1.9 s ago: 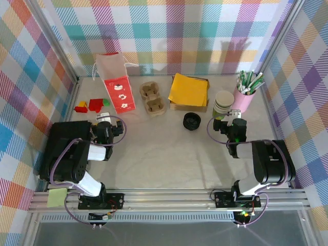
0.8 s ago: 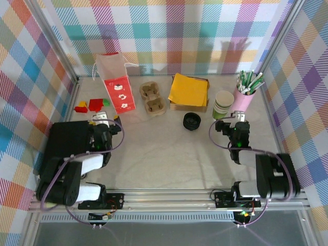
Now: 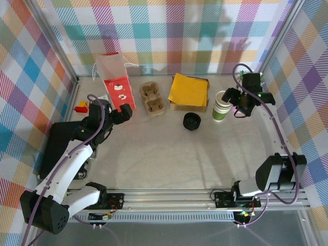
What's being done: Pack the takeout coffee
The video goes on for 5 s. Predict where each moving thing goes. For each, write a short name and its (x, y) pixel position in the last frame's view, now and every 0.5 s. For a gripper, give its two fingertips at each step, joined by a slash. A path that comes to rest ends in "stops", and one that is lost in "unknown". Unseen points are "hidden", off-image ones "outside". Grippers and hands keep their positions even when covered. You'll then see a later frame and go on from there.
green paper cup: (223, 103) (223, 103) (222, 104) (224, 93) (195, 109) (179, 123) (170, 134) (168, 138) stops
robot's left gripper: (109, 114)/(127, 108) (118, 114)/(135, 110) (119, 112)/(136, 109) (119, 112)/(136, 109) (115, 108)/(133, 105) (114, 109)/(132, 106) (113, 114)/(130, 110) (114, 112)/(130, 109) stops
robot's right gripper: (228, 98)/(243, 107) (228, 100)/(236, 104) (230, 102)/(232, 103) (235, 92)/(235, 92) (213, 95)/(214, 95) (184, 123)/(185, 123) (177, 131)/(177, 131) (176, 134)/(178, 134) (177, 131)/(185, 130) (186, 113)/(194, 113) (181, 117)/(190, 116)

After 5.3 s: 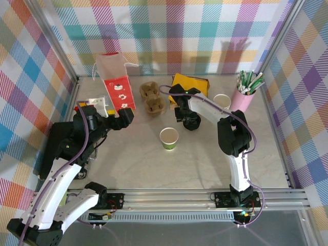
black cup lid: (192, 120) (192, 120) (192, 120) (194, 118) (194, 111) (186, 113) (178, 115) (173, 116) (173, 115) (164, 105) (161, 104)
robot's left gripper: (115, 111)/(131, 109) (116, 111)/(132, 110) (116, 111)/(132, 110) (116, 111)/(132, 110) (133, 114)/(146, 116) (157, 115)/(168, 120) (163, 117)/(172, 120) (166, 115)/(171, 117) (168, 114)/(171, 114) (159, 107)/(161, 107) (155, 108)/(157, 107)
robot's right gripper: (182, 120)/(189, 119) (184, 120)/(188, 120) (185, 120)/(189, 119) (186, 120)/(187, 120) (180, 109)/(180, 109) (169, 109)/(169, 109) (164, 109)/(165, 109) (165, 110)/(165, 110) (166, 106)/(170, 109) (181, 106)/(188, 101) (169, 123)/(173, 112)

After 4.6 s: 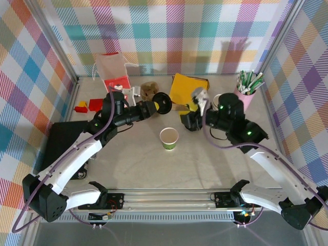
black cup lid: (161, 103) (161, 104) (161, 106) (160, 109) (159, 111) (165, 120) (171, 128) (172, 131) (171, 133) stops
robot's left gripper: (156, 106)/(158, 106) (156, 108)/(157, 107) (156, 109)/(157, 107) (155, 109)/(156, 107) (146, 112)/(151, 105) (137, 112)/(144, 107) (146, 122)/(154, 118) (150, 124)/(157, 120) (151, 124)/(158, 121) (152, 125)/(159, 122) (152, 127)/(160, 124)
robot's right gripper: (178, 113)/(185, 106) (167, 121)/(172, 110) (165, 117)/(167, 110) (165, 114)/(166, 113) (168, 116)/(168, 115) (179, 115)/(180, 115) (180, 127)/(180, 127) (178, 130)/(179, 130) (178, 132)/(180, 133) stops

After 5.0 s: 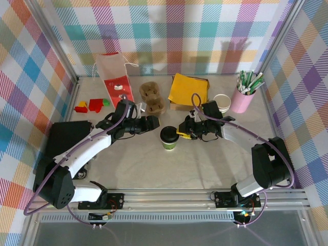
robot's left gripper: (152, 127)/(160, 124) (154, 133)/(162, 131) (156, 134)/(165, 133) (157, 135)/(165, 133) (158, 134)/(165, 133) (159, 135)/(164, 134) (160, 134)/(167, 133) (144, 126)/(154, 124) (119, 130)/(130, 126) (120, 131)/(131, 128) (120, 132)/(132, 129)
robot's right gripper: (177, 132)/(180, 135) (175, 132)/(179, 135) (176, 133)/(181, 136) (173, 133)/(179, 135) (174, 135)/(180, 137) (174, 135)/(180, 137) (173, 134)/(181, 135) (170, 129)/(182, 128) (161, 135)/(178, 130) stops

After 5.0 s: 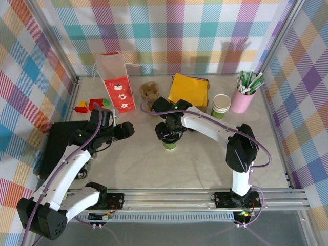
green paper cup: (170, 139) (170, 139) (170, 139) (170, 139) (178, 138) (194, 137) (216, 134) (231, 128) (238, 124) stops
black cup lid: (170, 135) (170, 135) (170, 135) (170, 135) (179, 134) (195, 133) (217, 130) (232, 124) (240, 120) stops
robot's left gripper: (120, 132)/(132, 129) (120, 132)/(132, 129) (120, 133)/(132, 130) (120, 133)/(132, 130) (120, 133)/(132, 130) (121, 133)/(132, 130) (121, 133)/(132, 130) (122, 133)/(133, 130) (122, 133)/(133, 130) (122, 132)/(133, 129) (118, 118)/(130, 115)
robot's right gripper: (162, 136)/(176, 131) (162, 136)/(176, 131) (163, 137)/(176, 132) (163, 137)/(176, 132) (165, 136)/(177, 131) (188, 133)/(201, 130) (212, 129)/(226, 129) (229, 122)/(242, 125) (236, 116)/(249, 121) (236, 112)/(251, 117) (234, 98)/(249, 104)

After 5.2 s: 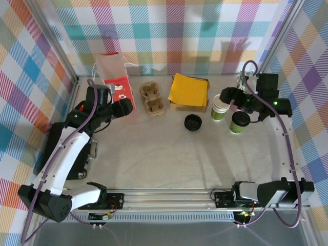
brown pulp cup carrier: (153, 98) (153, 98) (153, 98) (153, 98) (153, 98) (154, 98) (156, 97) (155, 92) (158, 90) (165, 97) (164, 118)
robot's left gripper: (116, 109)/(129, 105) (134, 108)/(144, 104) (143, 109)/(152, 106) (144, 108)/(150, 105) (145, 108)/(150, 107) (146, 107)/(150, 107) (150, 106)/(150, 106) (151, 100)/(151, 100) (152, 96)/(152, 95) (152, 106)/(152, 106) (150, 122)/(150, 122)
robot's right gripper: (222, 96)/(236, 102) (194, 109)/(206, 113) (194, 119)/(206, 122) (196, 119)/(208, 123) (196, 120)/(209, 123) (196, 121)/(209, 124) (197, 120)/(210, 123) (198, 120)/(211, 122) (197, 113)/(210, 113) (185, 103)/(198, 97) (164, 114)/(175, 103)

